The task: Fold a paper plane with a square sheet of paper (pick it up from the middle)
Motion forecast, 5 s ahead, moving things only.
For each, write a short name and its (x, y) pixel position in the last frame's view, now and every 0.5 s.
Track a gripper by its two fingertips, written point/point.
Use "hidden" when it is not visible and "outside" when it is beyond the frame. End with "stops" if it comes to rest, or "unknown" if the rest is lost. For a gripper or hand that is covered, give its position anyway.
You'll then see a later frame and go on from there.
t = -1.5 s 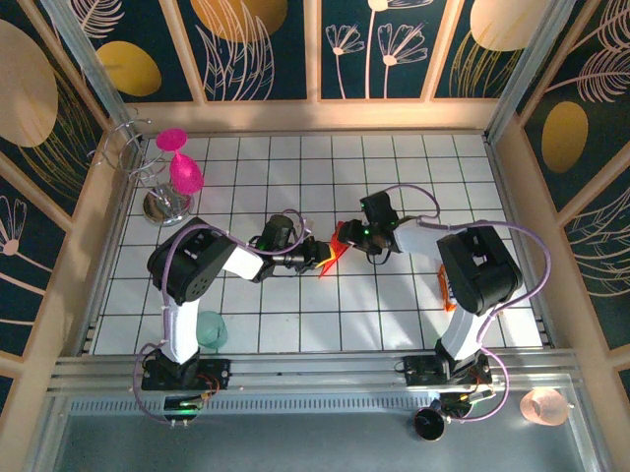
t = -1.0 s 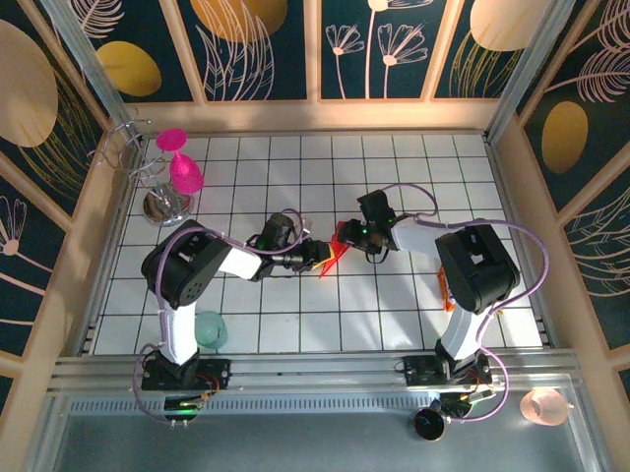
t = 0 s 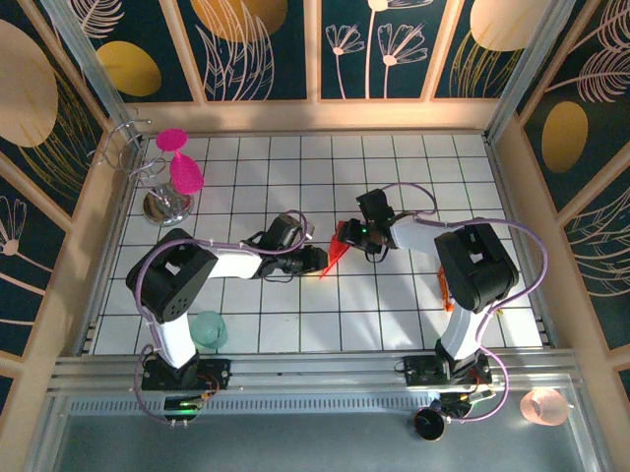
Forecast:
robot's left gripper: (320, 265)/(327, 263) (321, 266)/(326, 264) (320, 266)/(326, 265) (320, 267)/(325, 265) (320, 267)/(325, 266) (320, 267)/(325, 266) (320, 267)/(325, 266) (320, 267)/(324, 266) (318, 262)/(324, 261) (320, 260)/(323, 260) (325, 253)/(327, 253)
robot's right gripper: (342, 240)/(355, 245) (342, 240)/(355, 245) (343, 240)/(356, 245) (341, 237)/(356, 243) (335, 228)/(344, 231) (330, 240)/(334, 241) stops

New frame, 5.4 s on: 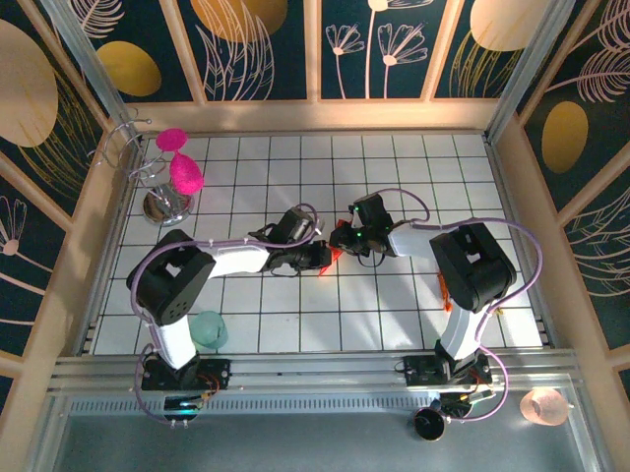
robot's left gripper: (329, 260)/(330, 260) (328, 265)/(329, 265) (327, 266)/(328, 266) (327, 267)/(327, 267) (323, 270)/(323, 270) (318, 275)/(318, 275) (310, 280)/(310, 280) (330, 260)/(330, 260) (327, 265)/(327, 265) stops
robot's right gripper: (330, 242)/(335, 244) (330, 242)/(335, 244) (331, 242)/(335, 244) (332, 245)/(335, 247) (331, 245)/(335, 247) (331, 245)/(335, 247) (331, 245)/(335, 247) (331, 245)/(334, 247) (331, 245)/(334, 247) (338, 231)/(341, 232) (341, 232)/(344, 233)

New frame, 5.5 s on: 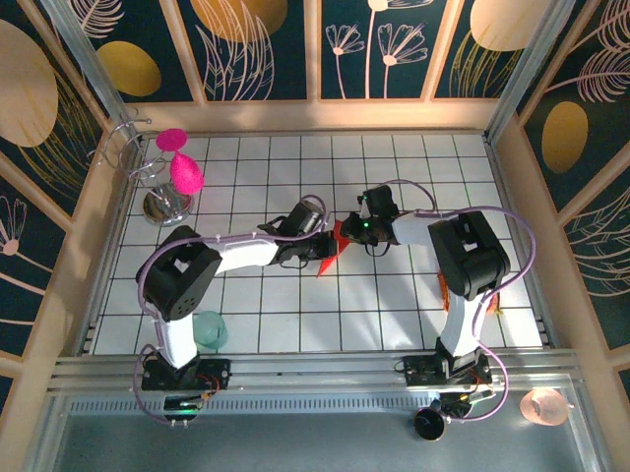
robot's left gripper: (334, 250)/(334, 250) (331, 257)/(331, 257) (330, 257)/(330, 257) (329, 258)/(329, 258) (329, 259)/(329, 259) (329, 259)/(329, 259) (338, 250)/(338, 250) (337, 252)/(337, 252) (327, 263)/(327, 263) (317, 278)/(317, 278) (300, 261)/(306, 261)
robot's right gripper: (341, 232)/(344, 233) (341, 230)/(344, 231) (337, 237)/(340, 237) (347, 234)/(349, 235) (371, 216)/(373, 217) (339, 237)/(339, 237) (339, 237)/(339, 237) (339, 236)/(339, 236) (339, 236)/(339, 236) (339, 236)/(339, 236) (345, 226)/(350, 228)

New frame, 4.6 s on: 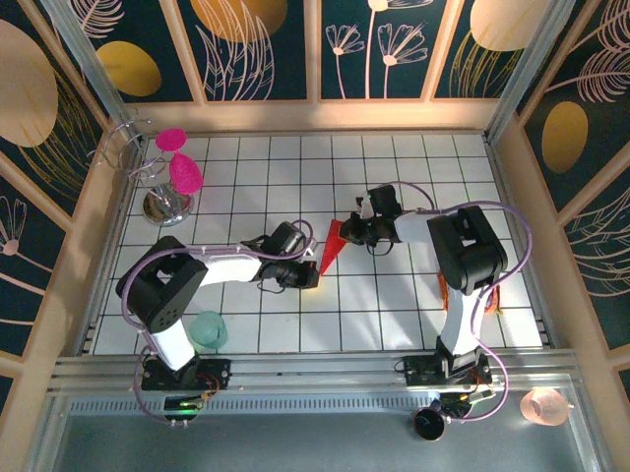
red folded paper plane: (333, 246) (340, 242) (339, 244) (339, 245) (339, 246) (339, 247) (339, 248) (340, 249) (331, 232) (320, 230) (322, 237)
robot's left gripper: (317, 283)/(317, 283) (292, 252)/(303, 253) (257, 233)/(289, 233) (247, 230)/(281, 229) (247, 231)/(280, 230) (247, 231)/(281, 231) (247, 231)/(281, 231) (248, 232)/(281, 232) (259, 234)/(290, 230) (269, 229)/(293, 219) (288, 238)/(300, 230)
robot's right gripper: (340, 235)/(340, 235) (342, 221)/(352, 224) (327, 224)/(345, 231) (332, 232)/(346, 237) (334, 236)/(348, 241) (333, 236)/(349, 241) (340, 238)/(349, 241) (348, 240)/(348, 240) (346, 228)/(346, 229) (329, 213)/(329, 213) (330, 234)/(330, 234)

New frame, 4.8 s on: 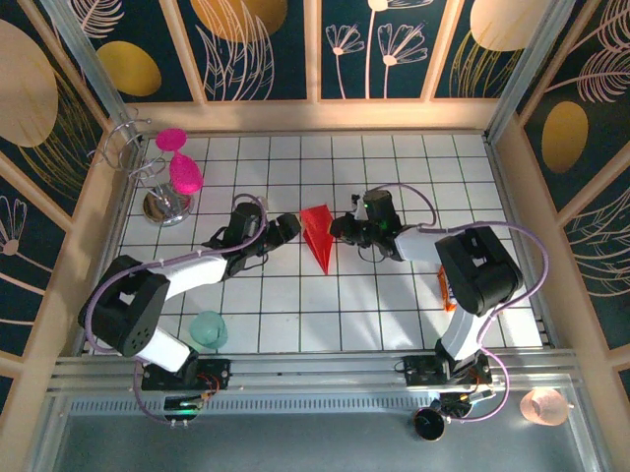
robot's left gripper: (280, 233)/(297, 223) (295, 244)/(307, 236) (308, 238)/(314, 233) (310, 233)/(310, 233) (303, 231)/(303, 231) (304, 234)/(304, 234) stops
robot's right gripper: (329, 229)/(329, 229) (335, 237)/(336, 237) (336, 237)/(336, 237) (339, 235)/(340, 236) (346, 232)/(346, 232) (345, 232)/(350, 235) (328, 239)/(338, 241) (323, 247)/(333, 249) (317, 255)/(329, 256) (314, 252)/(331, 254) (314, 250)/(327, 252)

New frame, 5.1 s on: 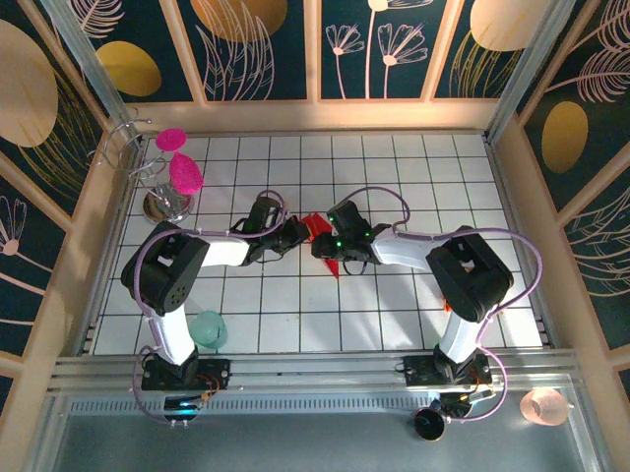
red folded paper plane: (323, 239) (323, 239) (324, 241) (324, 241) (327, 239) (332, 229) (336, 215) (340, 200) (340, 194) stops
robot's left gripper: (308, 233)/(308, 233) (309, 233)/(309, 233) (309, 233)/(309, 233) (309, 233)/(309, 233) (308, 233)/(308, 233) (288, 224)/(299, 218) (266, 235)/(286, 226) (260, 238)/(286, 227) stops
robot's right gripper: (315, 249)/(326, 250) (318, 247)/(328, 248) (318, 249)/(329, 250) (323, 252)/(332, 252) (326, 254)/(331, 254) (332, 238)/(333, 239) (343, 208)/(345, 208) (345, 207)/(350, 208) (342, 206)/(351, 206) stops

